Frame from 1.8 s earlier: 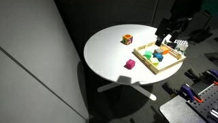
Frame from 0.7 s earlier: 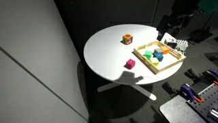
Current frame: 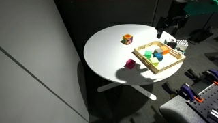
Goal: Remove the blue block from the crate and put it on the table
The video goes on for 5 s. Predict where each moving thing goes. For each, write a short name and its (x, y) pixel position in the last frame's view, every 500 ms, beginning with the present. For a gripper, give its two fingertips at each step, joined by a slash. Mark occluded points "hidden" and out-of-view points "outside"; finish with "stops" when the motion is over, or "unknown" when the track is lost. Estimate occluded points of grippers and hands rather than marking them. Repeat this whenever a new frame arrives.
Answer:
black robot gripper: (158, 38)/(173, 34) (157, 41)/(170, 37) (156, 44)/(168, 41) (156, 46)/(168, 42) (157, 49)/(169, 45) (158, 52)/(170, 48) (155, 55)/(169, 51) (154, 56)/(167, 53) (153, 56)/(166, 54) (153, 57)/(164, 55) (154, 55)/(164, 53)

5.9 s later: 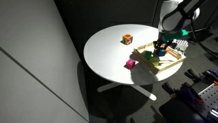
blue block: (161, 52) (163, 45) (163, 39) (160, 36) (156, 34) (148, 35) stops
black robot gripper: (156, 51)/(165, 50) (159, 44)/(167, 43) (160, 38)/(167, 38) (157, 35)/(164, 35) (154, 33)/(162, 33) (151, 33)/(163, 33) (151, 36)/(163, 36) (155, 38)/(168, 35) (160, 36)/(173, 33) (162, 33)/(176, 30) (163, 31)/(177, 28)

